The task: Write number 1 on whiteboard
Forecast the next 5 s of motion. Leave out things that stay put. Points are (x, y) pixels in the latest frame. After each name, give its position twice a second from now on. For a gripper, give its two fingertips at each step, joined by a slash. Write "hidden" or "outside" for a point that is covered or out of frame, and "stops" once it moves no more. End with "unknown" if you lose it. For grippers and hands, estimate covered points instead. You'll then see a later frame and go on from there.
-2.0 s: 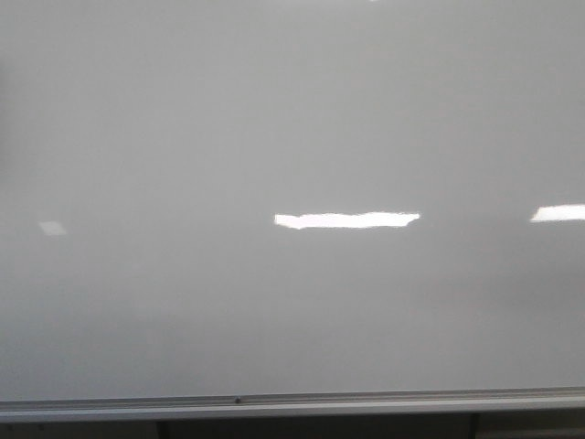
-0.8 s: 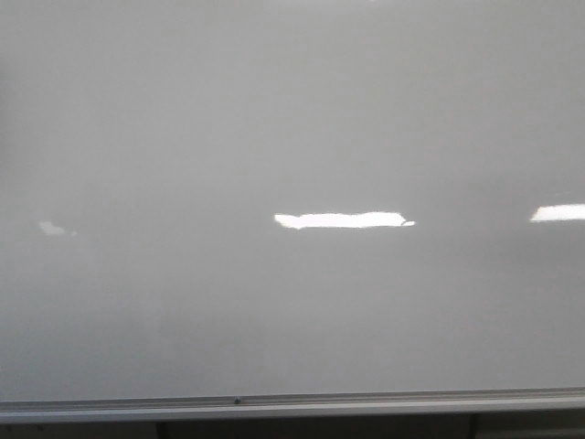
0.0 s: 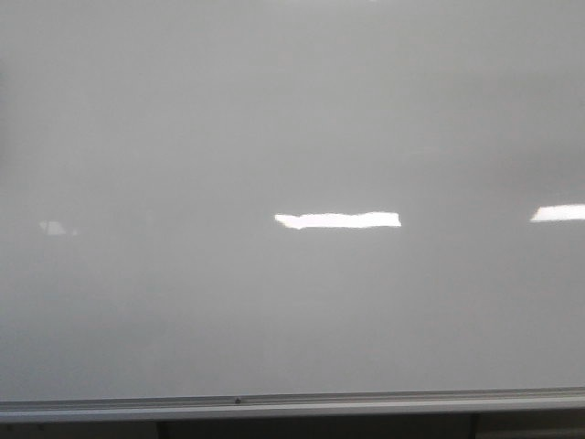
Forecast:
black whiteboard marker with taped lump: hidden hidden hidden hidden hidden hidden hidden hidden (0, 66) (26, 91) (78, 58)
robot's left gripper: outside outside outside outside outside outside outside outside outside outside (38, 100)/(29, 111)

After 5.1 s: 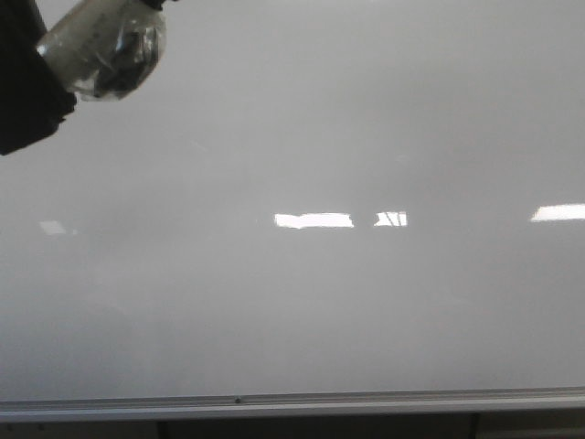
black whiteboard marker with taped lump: (93, 44) (181, 78) (177, 79) (177, 79) (208, 75) (284, 67) (394, 55) (583, 35) hidden hidden hidden
robot's left gripper: (47, 103)/(36, 115) (125, 124)/(118, 137) (122, 126)/(114, 139) (122, 126)/(114, 139) (122, 126)/(114, 139) (132, 105)/(109, 148) outside outside stops
robot's right gripper: outside (405, 6)/outside outside outside outside outside outside outside outside outside outside

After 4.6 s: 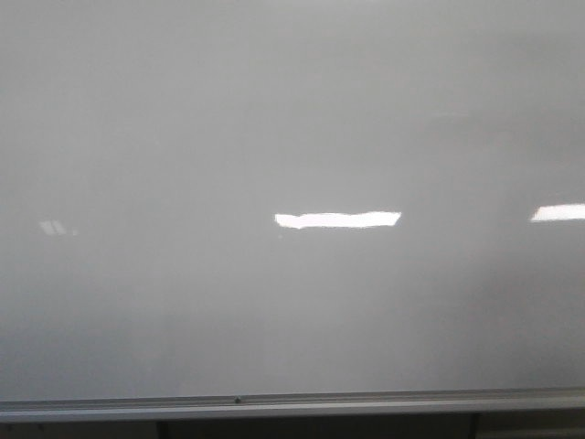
black whiteboard marker with taped lump: hidden (583, 20) (583, 28) (583, 84) (583, 43) (539, 20) (483, 57) (439, 96) (439, 100) (423, 101) (182, 23)
robot's left gripper: outside outside outside outside outside outside outside (311, 71)/(336, 114) (320, 88)/(333, 111) (314, 103)/(319, 115) (142, 43)/(149, 46)
robot's right gripper: outside outside outside outside outside outside (568, 70)/(554, 61) (562, 76)/(548, 67) (562, 76)/(548, 67) (561, 77)/(541, 64) outside

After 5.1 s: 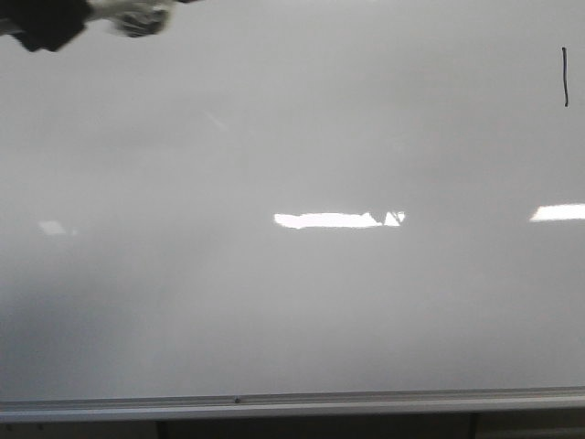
robot's left gripper: (61, 20)/(69, 23) outside outside outside outside outside stops

